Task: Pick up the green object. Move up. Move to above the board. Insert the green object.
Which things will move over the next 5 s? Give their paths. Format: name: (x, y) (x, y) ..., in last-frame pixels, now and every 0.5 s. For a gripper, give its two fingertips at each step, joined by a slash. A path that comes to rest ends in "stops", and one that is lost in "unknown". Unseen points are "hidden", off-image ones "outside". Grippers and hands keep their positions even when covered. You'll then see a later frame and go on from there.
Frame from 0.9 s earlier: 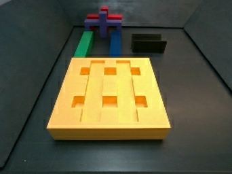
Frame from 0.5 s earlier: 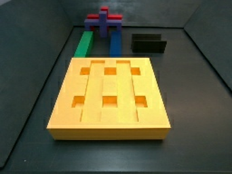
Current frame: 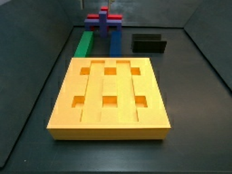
green rectangular bar: (84, 46) (84, 46) (84, 46) (82, 46) (82, 46) (82, 46) (82, 43) (82, 39) (75, 8) hidden hidden
white robot gripper: (82, 9)/(109, 11) (68, 29)/(93, 31) (69, 39)/(92, 40) (73, 43)/(89, 44) (76, 45)/(87, 46) (76, 44)/(87, 45) (76, 42)/(88, 43) (75, 36)/(88, 37) (69, 6)/(83, 7) outside outside

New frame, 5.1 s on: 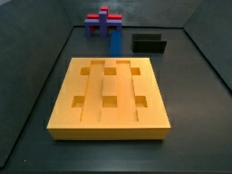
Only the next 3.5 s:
green rectangular bar: hidden hidden hidden hidden (94, 65) (93, 74) (93, 83) (93, 86)
white robot gripper: outside outside outside outside (85, 58)/(105, 60) (84, 69)/(104, 70) (84, 76)/(103, 78) (84, 79)/(103, 81)

